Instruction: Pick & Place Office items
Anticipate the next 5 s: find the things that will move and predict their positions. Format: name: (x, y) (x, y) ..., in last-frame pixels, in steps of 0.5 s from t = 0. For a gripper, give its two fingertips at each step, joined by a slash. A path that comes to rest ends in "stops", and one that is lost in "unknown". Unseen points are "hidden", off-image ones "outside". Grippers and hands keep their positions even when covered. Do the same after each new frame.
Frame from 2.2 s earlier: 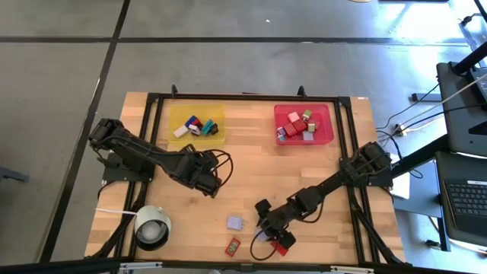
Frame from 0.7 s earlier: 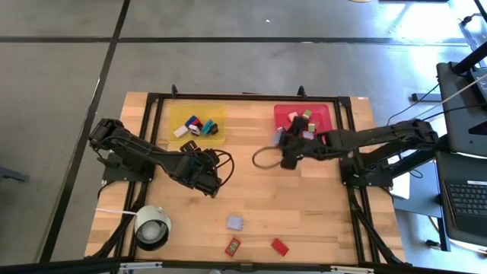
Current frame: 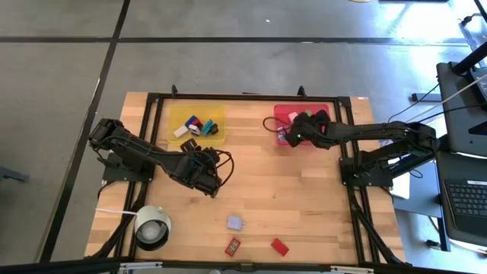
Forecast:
lavender block: (235, 223) (235, 223) (235, 223) (235, 223) (235, 223) (235, 223) (235, 223) hidden hidden hidden (249, 182)
robot's left gripper: (207, 152)/(213, 161) (207, 151)/(213, 160) (207, 151)/(213, 160) (207, 152)/(213, 160) (215, 174)/(219, 186) (217, 179)/(220, 193) (228, 199)/(231, 213) (236, 220)/(234, 234) (237, 217)/(235, 231) (238, 217)/(236, 228) (245, 182)/(248, 193)
robot's right gripper: (296, 125)/(304, 119) (293, 128)/(301, 123) (294, 130)/(302, 125) (291, 129)/(302, 123) (276, 132)/(287, 123) (274, 185)/(277, 171) (282, 207)/(284, 190) (282, 206)/(284, 190) (282, 206)/(284, 190) (282, 206)/(284, 190) (274, 190)/(280, 179)

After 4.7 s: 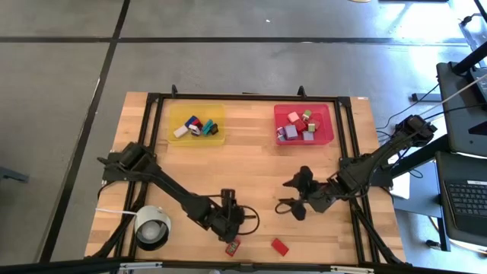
lavender block: hidden (249, 182) (256, 176) (258, 172) (261, 168) (271, 148) hidden hidden hidden hidden (302, 135)
robot's left gripper: (240, 209)/(239, 220) (248, 177)/(252, 187) (256, 168)/(260, 179) (263, 165)/(266, 176) (263, 164)/(266, 176) (254, 156)/(261, 168) (259, 162)/(263, 176) (263, 168)/(265, 184) (262, 167)/(265, 182) (260, 176)/(261, 192) (241, 193)/(243, 210)
robot's right gripper: (280, 200)/(284, 186) (268, 189)/(274, 178) (262, 177)/(268, 166) (260, 173)/(265, 164) (261, 170)/(263, 166) (269, 151)/(272, 147) (287, 128)/(291, 125) (298, 128)/(303, 125) (297, 130)/(304, 127) (295, 129)/(305, 123) (287, 144)/(295, 135)

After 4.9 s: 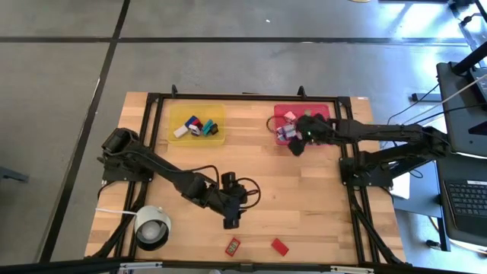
red eraser with green label: (233, 247) (233, 247) hidden hidden (233, 244) (235, 225) (235, 225) (235, 228) hidden hidden hidden
robot's left gripper: (246, 193)/(247, 209) (233, 209)/(239, 222) (234, 232)/(240, 246) (232, 237)/(232, 253) (232, 239)/(227, 254) (235, 216)/(233, 231) (234, 219)/(234, 231) (234, 224)/(234, 229) (235, 189)/(236, 192) (212, 130)/(214, 132) (203, 128)/(206, 129)
robot's right gripper: (290, 137)/(299, 129) (283, 161)/(289, 150) (283, 166)/(288, 154) stops

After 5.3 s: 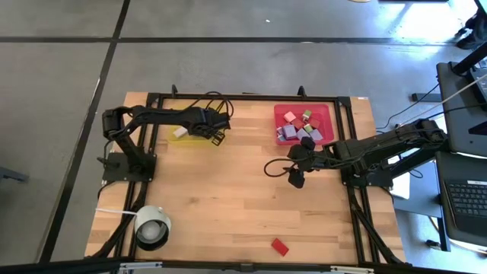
red eraser: (280, 247) (280, 247) (280, 247) (280, 247) (280, 247) (278, 245) (273, 239) (266, 232) (266, 232) (265, 230) (263, 227)
robot's left gripper: (205, 128)/(207, 130) (203, 127)/(208, 130) (214, 127)/(218, 130) (231, 150)/(235, 155) (232, 166)/(235, 172) stops
robot's right gripper: (284, 169)/(288, 157) (284, 169)/(288, 158) (289, 196)/(291, 183) (292, 234)/(289, 220) (289, 253)/(283, 236) (288, 256)/(281, 239) (278, 242)/(273, 225) (275, 243)/(272, 225) (271, 244)/(269, 226) (268, 237)/(266, 220) (267, 234)/(267, 220)

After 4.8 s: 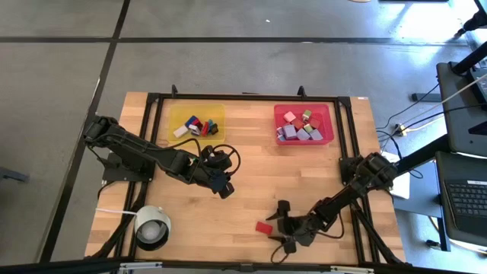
red eraser: (264, 228) (263, 225) (263, 202) (264, 180) (265, 167) (266, 163) (265, 166) (264, 169) (264, 170) (262, 181) (262, 202)
robot's left gripper: (231, 166)/(234, 172) (231, 166)/(234, 172) (232, 166)/(235, 172) (246, 172)/(248, 182) (256, 163)/(262, 172) (263, 167)/(267, 174) (258, 169)/(263, 177) (261, 166)/(265, 172) (263, 168)/(265, 171) (262, 168)/(264, 171) (258, 173)/(259, 175)
robot's right gripper: (268, 237)/(266, 220) (266, 229)/(266, 219) (267, 222)/(268, 213) (266, 189)/(267, 180) (269, 169)/(272, 160) (270, 167)/(273, 158) (267, 171)/(270, 162) (266, 174)/(269, 165) (266, 174)/(269, 165) (265, 183)/(268, 165) (274, 192)/(275, 175)

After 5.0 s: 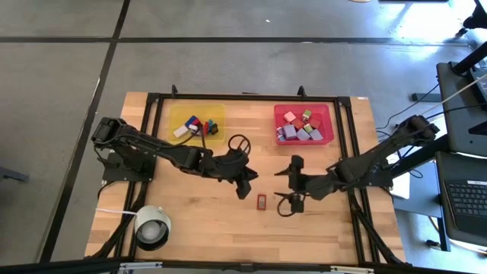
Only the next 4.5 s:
red eraser: (262, 202) (262, 202) (262, 202) (262, 202) (261, 195) (258, 186) (257, 183) (256, 181) (255, 179) (255, 174)
robot's left gripper: (258, 173)/(259, 175) (247, 176)/(250, 183) (243, 180)/(246, 189) (242, 180)/(246, 189) (242, 179)/(247, 186) (249, 177)/(254, 184) (256, 176)/(261, 183) (257, 177)/(260, 181) (258, 178)/(260, 180) (259, 174)/(260, 176)
robot's right gripper: (274, 192)/(275, 175) (275, 215)/(268, 200) (261, 209)/(262, 192) (259, 211)/(260, 192) (260, 207)/(261, 192) (254, 193)/(256, 177) (253, 189)/(255, 173) stops

